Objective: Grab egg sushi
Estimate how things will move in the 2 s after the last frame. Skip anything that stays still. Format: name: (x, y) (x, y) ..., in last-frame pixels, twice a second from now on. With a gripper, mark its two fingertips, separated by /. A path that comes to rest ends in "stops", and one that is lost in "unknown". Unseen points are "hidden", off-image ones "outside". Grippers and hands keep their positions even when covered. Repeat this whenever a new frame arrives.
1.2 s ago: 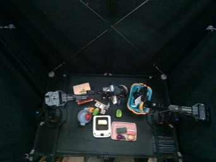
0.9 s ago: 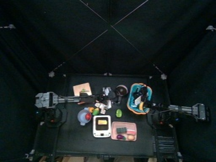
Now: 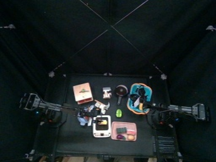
left gripper: (103, 114)/(102, 122) (102, 124)/(99, 133) (106, 124)/(103, 134) (106, 121)/(104, 129) (104, 120)/(103, 127)

